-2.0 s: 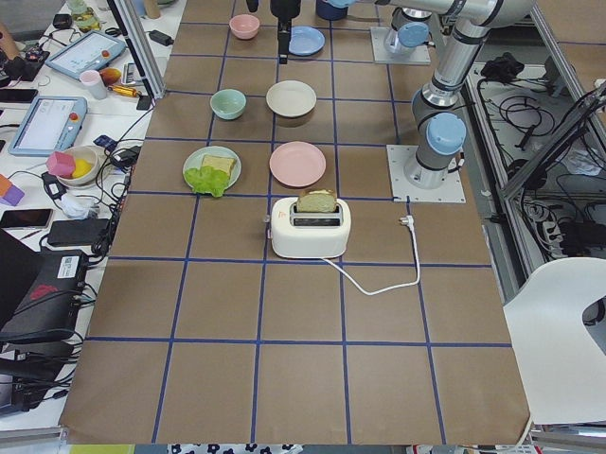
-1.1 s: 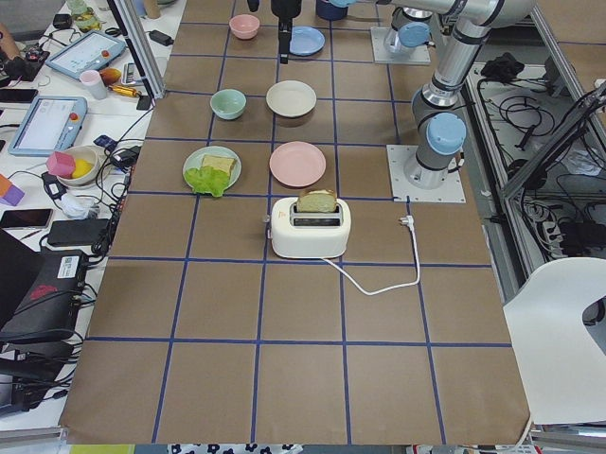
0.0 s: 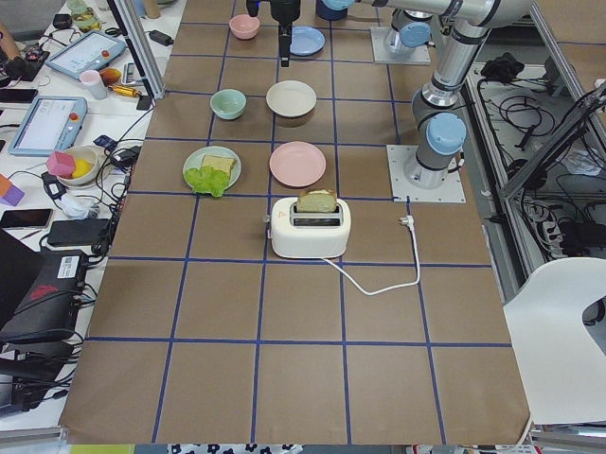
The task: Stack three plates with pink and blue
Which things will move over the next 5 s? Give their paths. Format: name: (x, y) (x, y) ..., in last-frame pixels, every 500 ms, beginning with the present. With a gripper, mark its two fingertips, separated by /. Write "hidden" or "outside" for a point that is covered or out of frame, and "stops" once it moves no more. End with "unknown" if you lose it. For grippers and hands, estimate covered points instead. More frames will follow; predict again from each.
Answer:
robot's left gripper: (285, 67)/(286, 47) (285, 68)/(286, 49) (285, 68)/(286, 49) (284, 68)/(285, 48) (285, 69)/(286, 50) (288, 78)/(289, 58) (297, 110)/(298, 92) (296, 138)/(298, 120) (297, 150)/(300, 133) (297, 152)/(299, 140) (294, 145)/(294, 144)

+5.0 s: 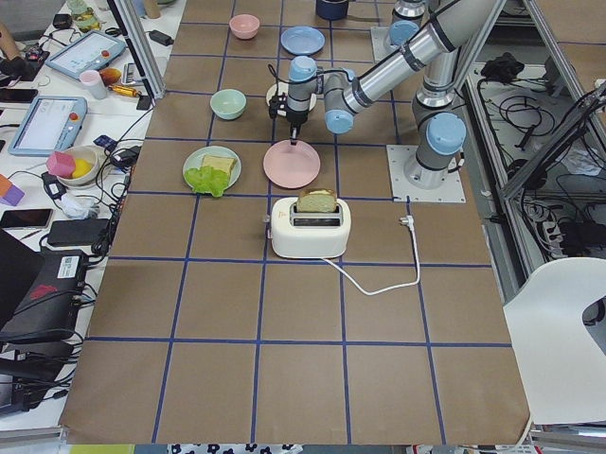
pink plate: (292, 164) (284, 149) (281, 123) (284, 97) (291, 90) (294, 92) stops
robot's left gripper: (294, 145)/(294, 143) (288, 132)/(288, 131) (283, 100)/(283, 100) (286, 77)/(286, 77) (293, 74)/(294, 73) (297, 75)/(297, 75) (297, 77)/(298, 75) (288, 70)/(289, 60) (278, 65)/(278, 50) (281, 66)/(283, 47) (285, 61)/(286, 40)
robot's right gripper: outside (291, 7)/outside (289, 18)/(288, 8) (291, 24)/(291, 14) (296, 32)/(296, 22) (297, 35)/(297, 27) stops

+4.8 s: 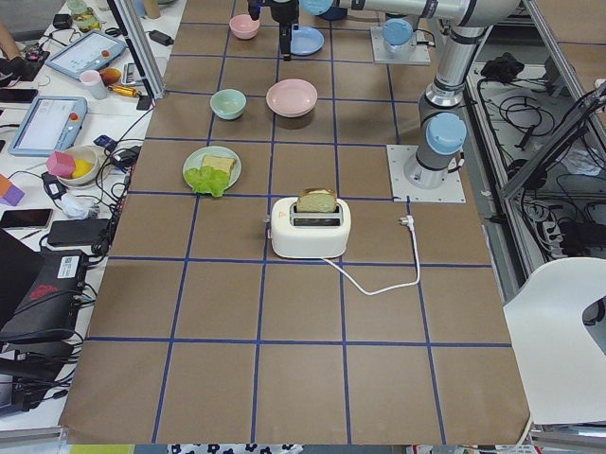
blue plate: (302, 41) (297, 40) (293, 38) (290, 34) (285, 42) (281, 51) (282, 62) (285, 72) (286, 81) (287, 90) (288, 91)
robot's right gripper: (298, 31)/(298, 29) (298, 30)/(298, 29) (295, 23)/(295, 23) (293, 23)/(293, 22) (287, 29)/(287, 29) (286, 38)/(286, 38) (288, 49)/(289, 49) (292, 61)/(292, 60) (292, 73)/(292, 73) stops

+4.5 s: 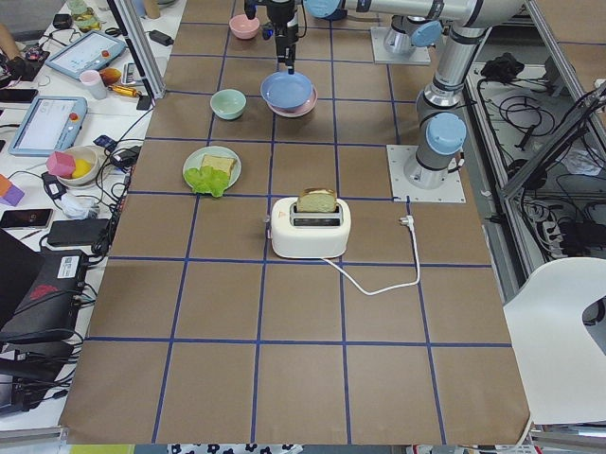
robot's right gripper: (292, 76)/(292, 76) (293, 77)/(293, 77) (294, 78)/(294, 77) (295, 79)/(295, 78) (295, 80)/(295, 79) (289, 78)/(292, 72) (277, 66)/(281, 55) (269, 41)/(270, 30) (271, 10)/outside outside outside

